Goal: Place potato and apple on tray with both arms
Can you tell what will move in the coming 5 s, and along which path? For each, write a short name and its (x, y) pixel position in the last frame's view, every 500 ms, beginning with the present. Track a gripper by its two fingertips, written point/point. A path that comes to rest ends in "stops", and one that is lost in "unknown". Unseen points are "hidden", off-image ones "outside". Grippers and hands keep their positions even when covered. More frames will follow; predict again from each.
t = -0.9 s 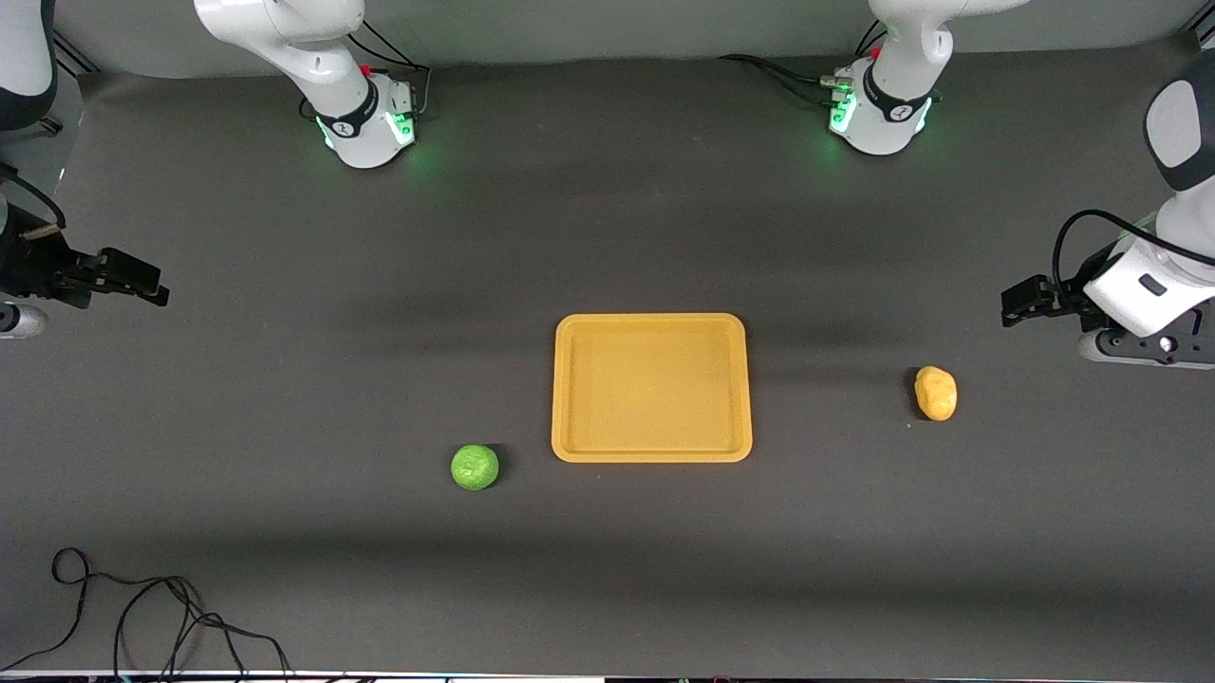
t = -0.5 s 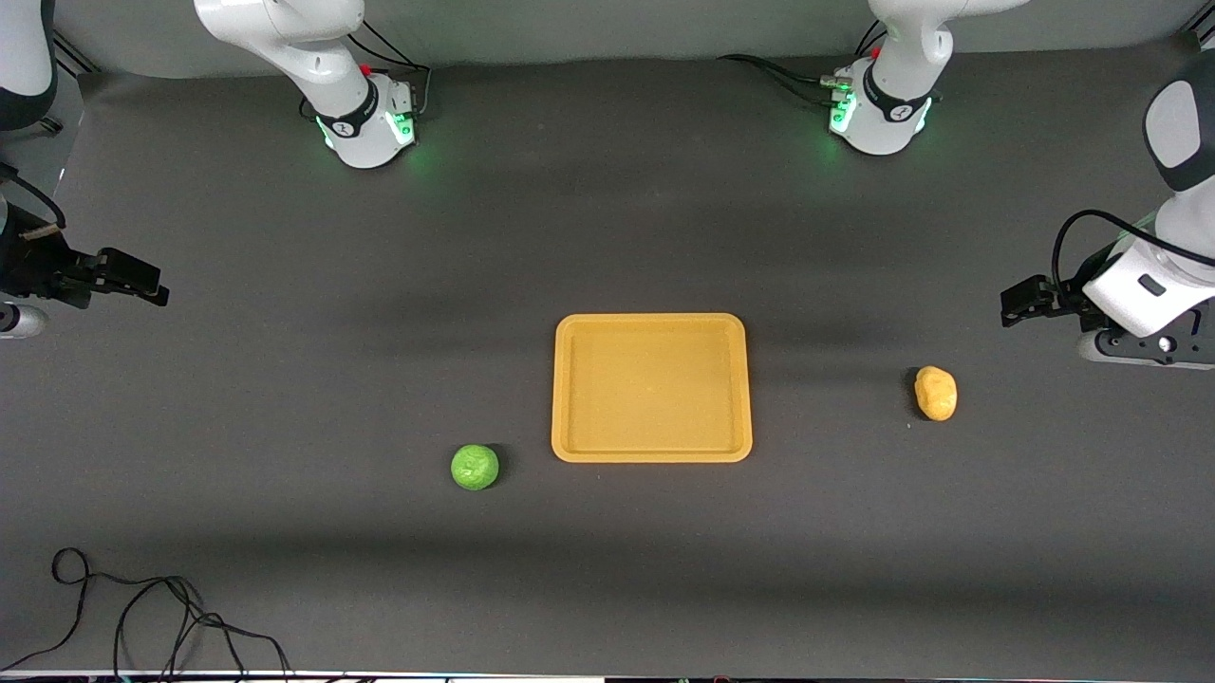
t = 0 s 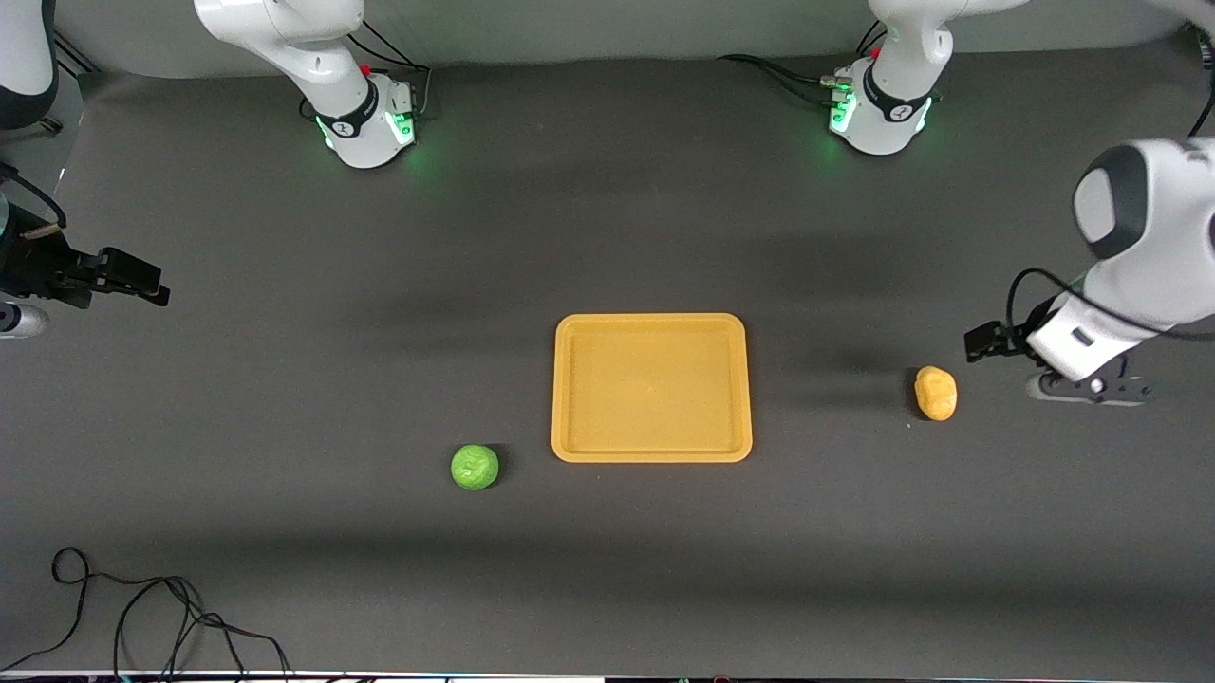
yellow potato: (936, 393) (936, 393) (939, 396) (947, 404) hidden hidden hidden (720, 364) stops
robot's left gripper: (974, 354)/(1039, 358) (929, 391)/(982, 395) (922, 387)/(958, 390) (906, 405)/(941, 403) (769, 394)/(801, 386) (723, 370)/(754, 365) (706, 361)/(737, 358) (697, 371)/(748, 365) (816, 385)/(876, 377) (991, 371)/(1059, 369) (1019, 351)/(1093, 352)
robot's right gripper: (92, 301)/(164, 299) (93, 301)/(165, 299) (93, 301)/(165, 299) (94, 301)/(165, 299) (94, 301)/(166, 299) (95, 301)/(166, 299) (137, 320)/(211, 311) (315, 365)/(389, 357) (378, 415)/(446, 409) (417, 460)/(475, 456) (441, 472)/(493, 468)

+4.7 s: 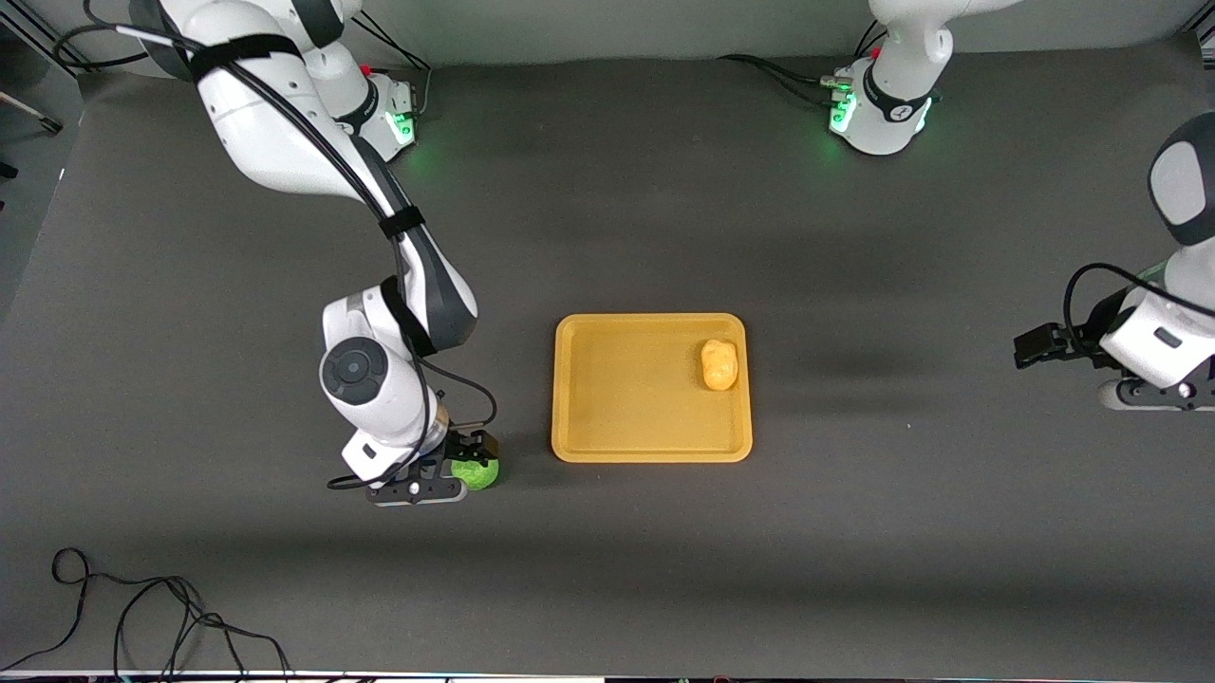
green apple: (475, 467) (475, 467) (461, 460) (462, 426) (534, 366) hidden hidden (642, 378) stops
robot's left gripper: (1018, 363)/(1089, 362) (1018, 351)/(1092, 353) (1015, 353)/(1089, 355) (1014, 334)/(1091, 338) (1031, 324)/(1111, 331) (1033, 330)/(1114, 337) (1034, 334)/(1114, 341) stops
robot's right gripper: (427, 465)/(482, 461) (444, 472)/(494, 468) (444, 472)/(485, 469) (400, 425)/(450, 424) (556, 349)/(604, 351) (626, 345)/(669, 348) (623, 377)/(662, 380) (618, 377)/(668, 382) (598, 356)/(656, 364) (451, 334)/(522, 338) (258, 304)/(332, 302)

